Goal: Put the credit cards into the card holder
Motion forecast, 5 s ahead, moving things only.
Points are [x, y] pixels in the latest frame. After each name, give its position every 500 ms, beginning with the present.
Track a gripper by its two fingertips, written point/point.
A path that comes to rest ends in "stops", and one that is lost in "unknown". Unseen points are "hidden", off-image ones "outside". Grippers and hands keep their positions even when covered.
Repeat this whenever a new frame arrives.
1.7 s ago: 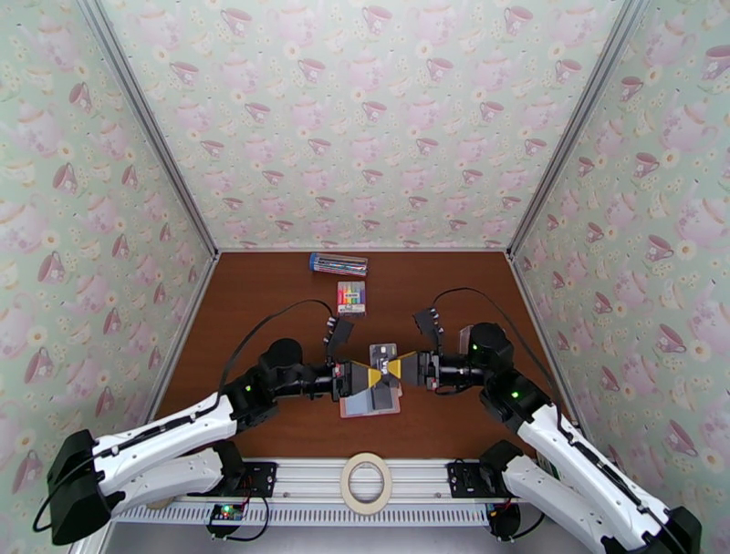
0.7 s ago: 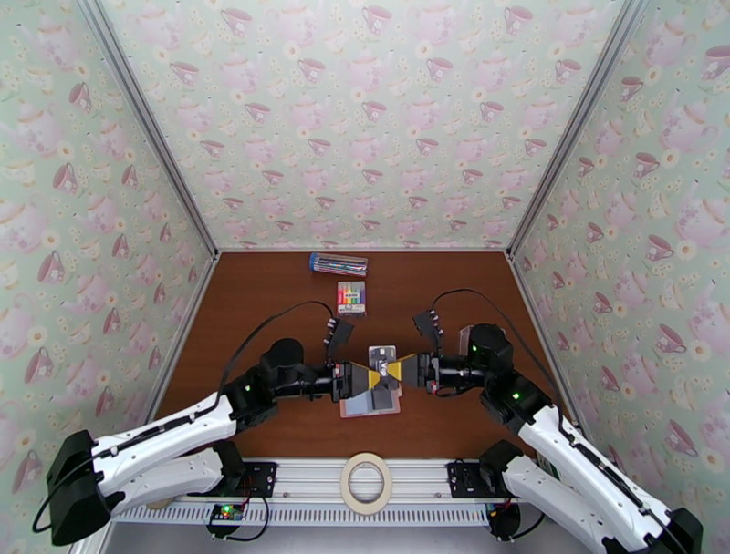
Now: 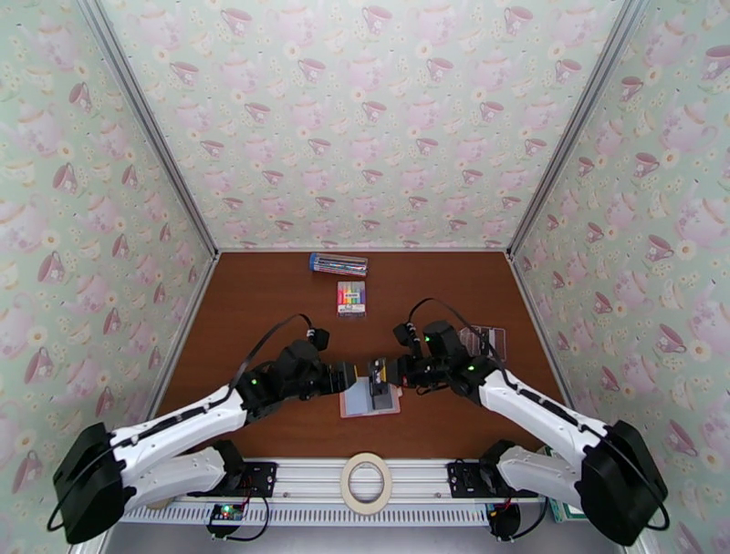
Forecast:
dark credit card: [378, 376] [378, 384] [377, 390] [375, 390] stops
left gripper: [362, 375]/[362, 380] [360, 381]/[360, 386] [359, 387]/[359, 392] stops
right gripper: [380, 373]/[380, 377] [380, 380]/[380, 384] [380, 385]/[380, 390] stops

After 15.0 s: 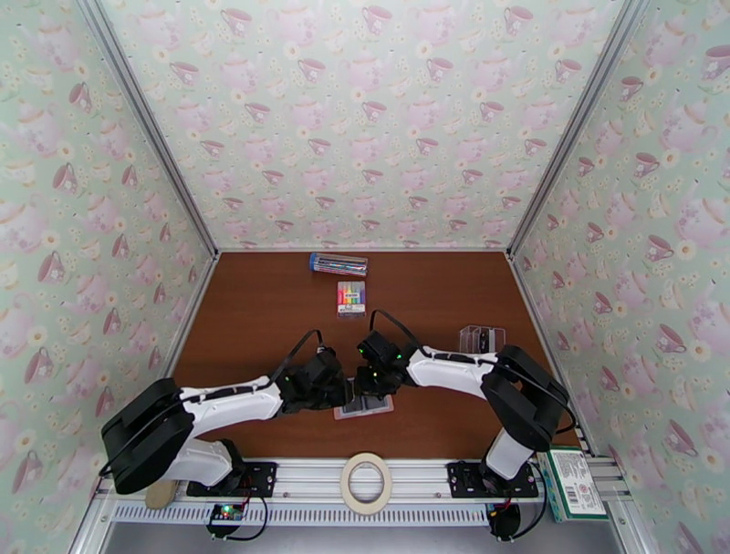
right gripper: [359, 389]/[359, 393] [359, 389]/[359, 393] [360, 387]/[360, 391] [365, 381]/[365, 386] [374, 380]/[374, 384] [383, 382]/[383, 386] [384, 385]/[384, 390] stops

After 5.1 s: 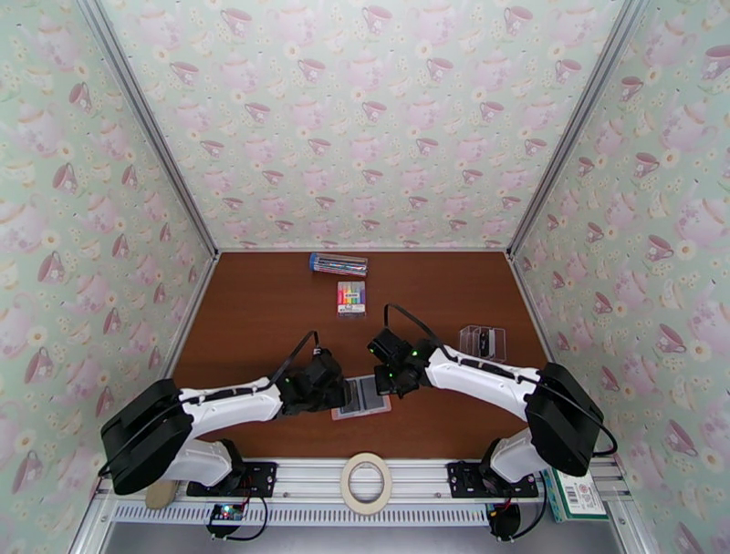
left gripper: [344, 393]/[344, 398] [352, 388]/[352, 393] [359, 384]/[359, 389] [367, 388]/[367, 392] [372, 391]/[372, 395] [369, 391]/[369, 396] [362, 388]/[362, 393] [354, 391]/[354, 396] stops

